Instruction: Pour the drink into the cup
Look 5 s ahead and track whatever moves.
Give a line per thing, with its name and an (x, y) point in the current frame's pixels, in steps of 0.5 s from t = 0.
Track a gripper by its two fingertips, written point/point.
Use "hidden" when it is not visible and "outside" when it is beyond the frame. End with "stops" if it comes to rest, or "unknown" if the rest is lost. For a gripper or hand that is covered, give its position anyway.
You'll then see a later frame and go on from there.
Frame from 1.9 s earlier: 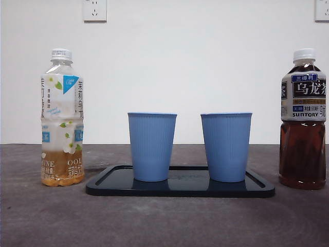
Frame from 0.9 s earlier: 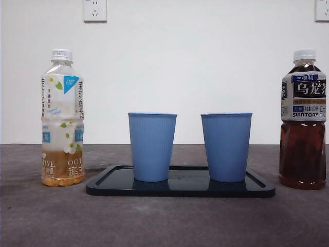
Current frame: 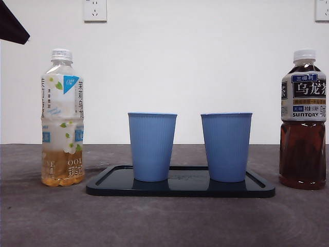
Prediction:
dark oolong tea bottle: (303, 121) (303, 121) (303, 121) (303, 121) (303, 121) (303, 120) (304, 110) (315, 75) (311, 84) (308, 87) (307, 79)
left gripper: (29, 37)/(25, 43) (47, 19)/(15, 57) (48, 18)/(14, 58) (48, 17)/(14, 59) (48, 17)/(14, 59) (48, 17)/(14, 59) (48, 17)/(14, 59) (48, 16)/(14, 56) (43, 4)/(11, 42) (43, 0)/(16, 33) (45, 0)/(20, 28)
right gripper: outside (320, 2)/(328, 5) (299, 47)/(328, 61) (293, 91)/(328, 104) (279, 113)/(315, 121) (277, 125)/(301, 128) (281, 116)/(305, 118) (312, 94)/(322, 91) (324, 110)/(326, 99) (325, 111)/(323, 100) (327, 100)/(322, 91)

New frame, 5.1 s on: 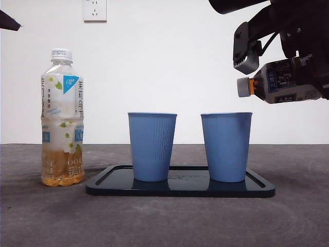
dark oolong tea bottle: (307, 77) (293, 87) (290, 56) (302, 86) (292, 112) (294, 119) (296, 121) stops
left gripper: (45, 0)/(20, 28) (45, 0)/(20, 28) (48, 0)/(23, 37) (49, 0)/(22, 38) (52, 1)/(23, 44) (56, 8)/(26, 53) (55, 23)/(22, 62) (52, 51)/(11, 78) (58, 85)/(14, 102) (80, 107)/(40, 118) (94, 113)/(55, 121)
right gripper: (327, 99)/(322, 90) (302, 110)/(302, 98) (273, 68)/(295, 63) (279, 94)/(301, 98) (270, 118)/(292, 121) (268, 123)/(297, 125) (266, 123)/(303, 126) outside outside outside outside

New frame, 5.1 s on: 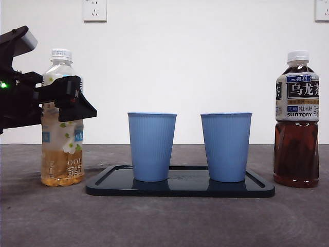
white-labelled jasmine tea bottle: (62, 121) (63, 121) (64, 119) (62, 107) (59, 89) (65, 82) (68, 78) (68, 76) (69, 79) stops
left gripper: (96, 114)/(58, 120) (90, 116)/(64, 120) (91, 116)/(68, 117) (90, 111)/(69, 107) (81, 103)/(67, 93) (80, 102)/(71, 91) (78, 100)/(75, 90) (76, 100)/(76, 90) (70, 107)/(75, 94) (69, 109)/(75, 95) (88, 111)/(85, 95)

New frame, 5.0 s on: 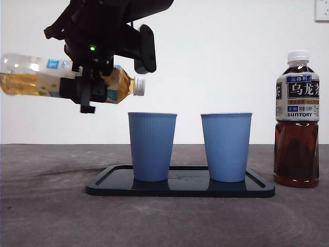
white-labelled jasmine tea bottle: (69, 80) (68, 82) (54, 84) (47, 101) (55, 111) (63, 114) (64, 120) stops
left gripper: (87, 112)/(85, 96) (91, 97)/(78, 85) (80, 92)/(60, 82) (72, 103)/(47, 100) (79, 109)/(52, 112) (87, 111)/(59, 115) (92, 115)/(57, 120) (96, 108)/(49, 114) (87, 68)/(39, 76) (62, 10)/(12, 28) outside

